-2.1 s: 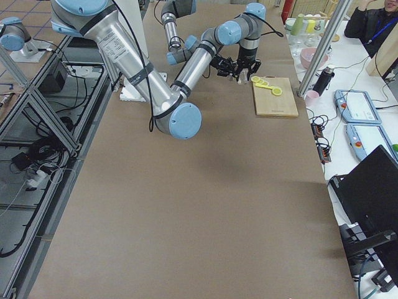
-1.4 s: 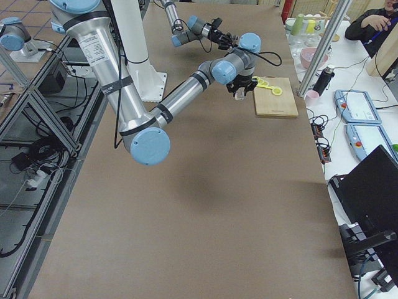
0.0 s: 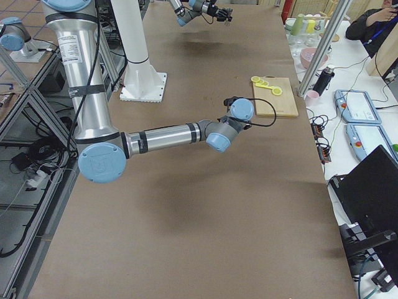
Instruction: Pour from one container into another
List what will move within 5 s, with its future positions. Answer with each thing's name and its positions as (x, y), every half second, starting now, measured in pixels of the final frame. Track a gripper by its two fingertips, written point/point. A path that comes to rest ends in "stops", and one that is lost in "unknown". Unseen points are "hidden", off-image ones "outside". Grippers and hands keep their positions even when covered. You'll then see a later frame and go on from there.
metal jigger: (228, 17) (226, 18) (223, 20) (221, 21) (220, 24) (220, 27) stops
robot's left gripper: (233, 21)/(232, 23) (226, 23)/(226, 24) (224, 23)/(224, 24) (225, 24)/(225, 25) (224, 27)/(224, 28) (224, 30)/(224, 31) (224, 31)/(224, 32) (224, 31)/(224, 32) (223, 32)/(223, 34) (222, 31)/(223, 34) (220, 26)/(221, 32)
robot's right gripper: (228, 131)/(238, 129) (238, 138)/(247, 138) (241, 143)/(251, 142) (241, 152)/(250, 150) (240, 156)/(249, 154) (239, 163)/(249, 162) (238, 167)/(248, 166) (240, 164)/(249, 162) (242, 161)/(252, 159) (245, 156)/(254, 154) (244, 148)/(253, 146)

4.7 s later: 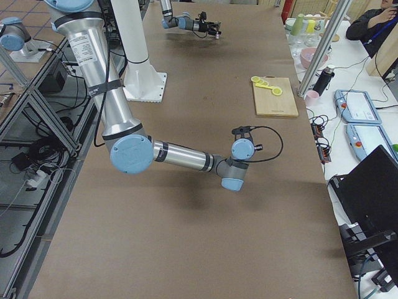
robot's left gripper: (221, 29)/(222, 35) (220, 24)/(221, 30) (219, 18)/(220, 23) (220, 15)/(222, 21) (228, 11)/(229, 17) (235, 8)/(236, 13) (233, 2)/(237, 7) outside outside outside outside
robot's right gripper: (244, 152)/(254, 150) (243, 147)/(252, 146) (241, 148)/(250, 148) (240, 149)/(249, 149) (239, 149)/(248, 150) (238, 149)/(247, 151) (236, 148)/(248, 150) (233, 147)/(250, 150) (235, 144)/(251, 148) (242, 137)/(259, 143) (265, 129)/(282, 138)

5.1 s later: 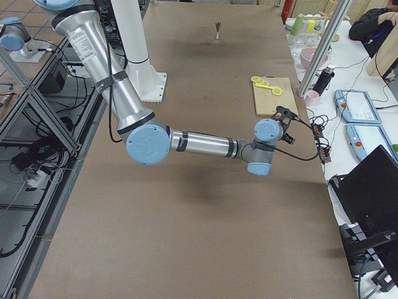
robot's right gripper: (271, 129)/(288, 138) (291, 133)/(306, 145) (293, 151)/(305, 166) (277, 161)/(284, 177) (249, 167)/(250, 185) (236, 180)/(232, 199) (229, 187)/(223, 207) (232, 190)/(229, 210) (234, 186)/(232, 206) stops

